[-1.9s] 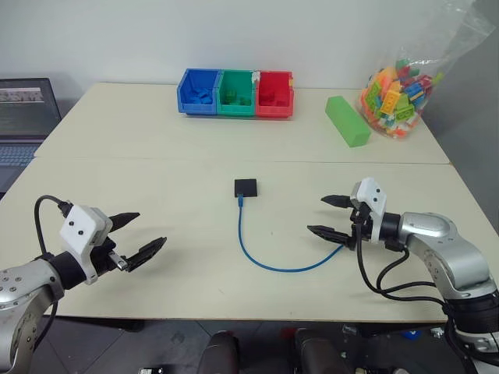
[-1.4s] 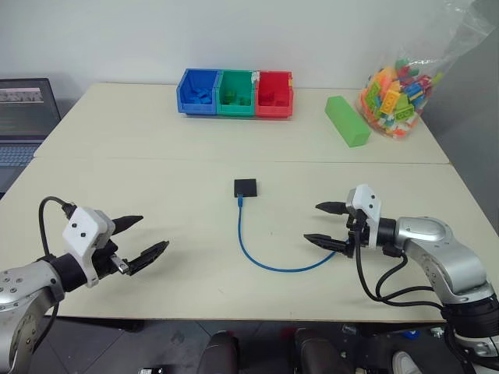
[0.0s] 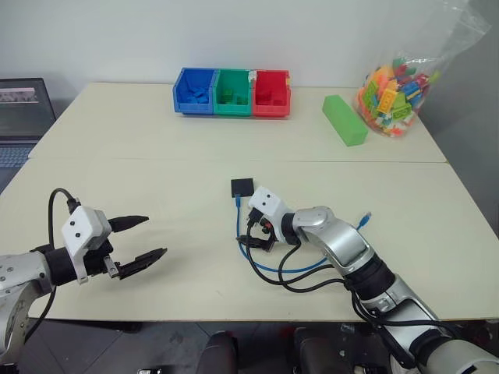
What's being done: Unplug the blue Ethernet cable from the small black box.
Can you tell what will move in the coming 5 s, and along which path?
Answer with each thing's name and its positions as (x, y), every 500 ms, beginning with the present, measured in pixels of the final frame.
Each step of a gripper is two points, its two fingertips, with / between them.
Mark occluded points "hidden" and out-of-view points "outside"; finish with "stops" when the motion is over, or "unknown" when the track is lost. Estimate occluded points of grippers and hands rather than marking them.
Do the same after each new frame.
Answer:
small black box: (246, 188) (241, 188) (235, 188) (243, 189) (263, 189) (276, 189) (276, 189) (268, 189) (247, 191) (233, 193) (228, 194)
blue Ethernet cable: (295, 243) (298, 241) (302, 239) (331, 228) (353, 219) (368, 214) (369, 214) (363, 212) (350, 209) (341, 208) (336, 208)
left gripper: (149, 218)/(167, 249) (153, 216)/(171, 247) (155, 213)/(173, 244) (162, 210)/(180, 242) (175, 210)/(192, 242) (185, 209)/(202, 240) (187, 205)/(204, 236) (193, 201)/(209, 228) (204, 193)/(218, 213) (215, 186)/(228, 203) (223, 187)/(231, 198)
right gripper: (249, 216)/(235, 238) (251, 219)/(241, 236) (254, 221)/(247, 231) (286, 210)/(283, 213) (294, 195)/(288, 212) (293, 188)/(285, 209) (289, 193)/(284, 204) (280, 195)/(279, 200) (264, 193)/(264, 200) (253, 192)/(254, 200) (248, 192)/(249, 200)

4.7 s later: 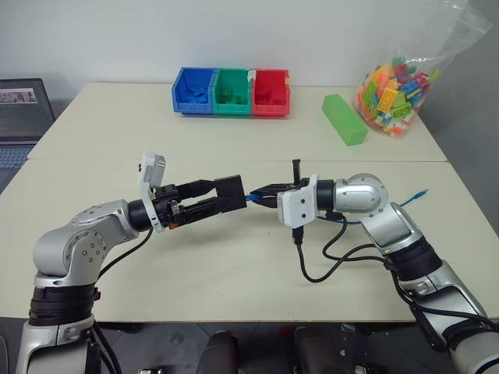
small black box: (230, 193) (226, 194) (223, 198) (224, 206) (227, 206) (230, 206) (233, 207) (235, 210) stops
blue Ethernet cable: (338, 208) (334, 208) (332, 210) (331, 215) (333, 215) (334, 216) (335, 216) (336, 219) stops
left gripper: (219, 183)/(232, 200) (225, 189)/(230, 197) (223, 193)/(227, 202) (224, 200)/(226, 209) (228, 201)/(230, 210) (232, 201)/(234, 211) (234, 201)/(237, 212) (236, 204)/(239, 215) stops
right gripper: (250, 192)/(251, 200) (246, 192)/(248, 200) (248, 192)/(250, 213) (250, 193)/(251, 221) (250, 198)/(249, 221) (250, 203)/(246, 221) (250, 208)/(248, 219) (254, 212)/(252, 221) (257, 215)/(256, 223) (261, 213)/(259, 223) (263, 210)/(261, 223)

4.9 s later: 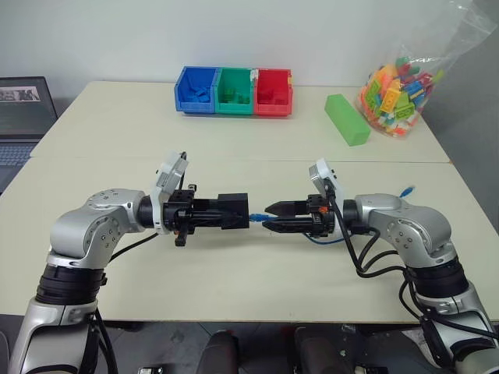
small black box: (234, 211) (238, 210) (238, 210) (238, 209) (239, 209) (239, 211) (234, 210) (225, 202) (191, 160) (157, 187) (154, 189)
blue Ethernet cable: (335, 221) (337, 222) (337, 222) (337, 222) (337, 221) (337, 222) (339, 223) (357, 211) (362, 208) stops
left gripper: (235, 205)/(237, 217) (239, 204)/(242, 216) (239, 204)/(242, 216) (240, 204)/(242, 215) (240, 203)/(242, 214) (240, 205)/(242, 217) (235, 204)/(237, 216) (225, 197)/(228, 207) (189, 157)/(195, 163) (154, 184)/(168, 187) (141, 185)/(175, 189)
right gripper: (264, 210)/(262, 224) (259, 210)/(255, 223) (260, 210)/(256, 223) (259, 210)/(256, 222) (259, 211)/(256, 221) (260, 215)/(256, 223) (270, 213)/(267, 221) (299, 186)/(296, 190) (299, 164)/(288, 181) (260, 178)/(252, 200) (261, 181)/(253, 203)

